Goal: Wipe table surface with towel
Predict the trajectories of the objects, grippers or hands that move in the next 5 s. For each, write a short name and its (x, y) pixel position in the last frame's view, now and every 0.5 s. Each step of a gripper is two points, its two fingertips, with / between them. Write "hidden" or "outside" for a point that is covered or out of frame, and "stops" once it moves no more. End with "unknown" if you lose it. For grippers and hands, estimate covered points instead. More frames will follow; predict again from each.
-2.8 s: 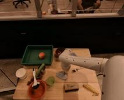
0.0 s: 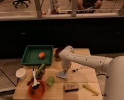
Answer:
grey towel: (62, 75) (62, 75) (63, 73) (62, 72) (59, 72) (60, 74) (63, 75) (62, 72) (59, 75) (59, 77) (63, 73)
robot's right gripper: (66, 72)/(65, 72) (65, 72)/(65, 72) (66, 71)/(65, 71) (66, 69)/(66, 68) (61, 68)/(61, 68) (60, 73)/(59, 73) (67, 72)/(66, 72) (65, 68)/(64, 68) (59, 70)/(58, 70) (61, 75)/(60, 75) (66, 70)/(65, 70)

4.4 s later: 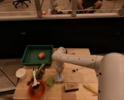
grey towel: (59, 78) (62, 74) (60, 72) (58, 75) (62, 75) (62, 74) (59, 74) (61, 77) (63, 76) (60, 76) (58, 76)
robot's right gripper: (60, 75)/(59, 75) (66, 72)/(65, 72) (62, 68)/(62, 68) (58, 71)/(57, 71) (64, 73)/(63, 73) (65, 69)/(64, 69) (59, 70)/(58, 70) (61, 74)/(60, 74) (66, 71)/(65, 71) (60, 70)/(59, 70) (58, 74)/(57, 74)

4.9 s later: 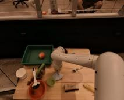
grey towel: (58, 77) (61, 75) (64, 74) (62, 75) (62, 76) (63, 74) (60, 73) (61, 76) (64, 74) (63, 73) (63, 73)
robot's right gripper: (57, 73)/(57, 73) (64, 73)/(63, 73) (64, 69)/(64, 69) (59, 71)/(58, 71) (63, 73)/(62, 73) (64, 70)/(64, 70) (60, 70)/(59, 70) (62, 73)/(61, 73) (65, 70)/(65, 70) (64, 69)/(64, 69) (64, 69)/(64, 69)

